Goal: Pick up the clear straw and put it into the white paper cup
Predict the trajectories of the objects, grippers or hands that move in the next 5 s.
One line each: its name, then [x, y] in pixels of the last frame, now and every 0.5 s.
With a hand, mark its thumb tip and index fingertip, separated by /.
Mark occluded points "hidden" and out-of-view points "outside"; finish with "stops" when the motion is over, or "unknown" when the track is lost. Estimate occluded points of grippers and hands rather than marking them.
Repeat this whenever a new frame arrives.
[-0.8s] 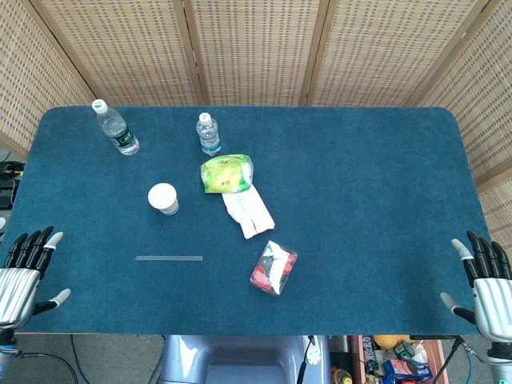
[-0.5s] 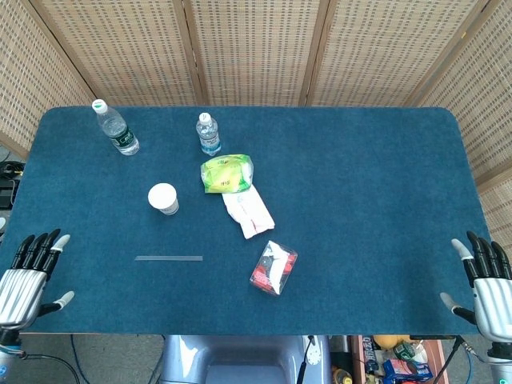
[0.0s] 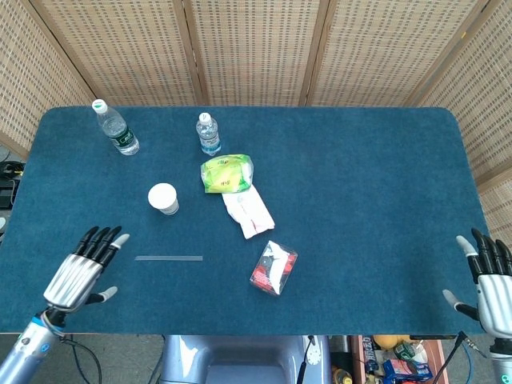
clear straw: [169, 258] [169, 258] [169, 258] [169, 258] [169, 258] [169, 256] [174, 253] [175, 236] [138, 179] [144, 177] [148, 180]
left robot hand: [116, 289]/[128, 235] [177, 267]/[186, 246] [191, 260]/[198, 249] [193, 261]/[198, 252] [194, 262]/[198, 254] [195, 262]/[198, 255] [198, 262]/[198, 258] [202, 242]/[201, 237] [142, 186]/[139, 181] [147, 178]/[145, 175] [150, 179]/[148, 176]

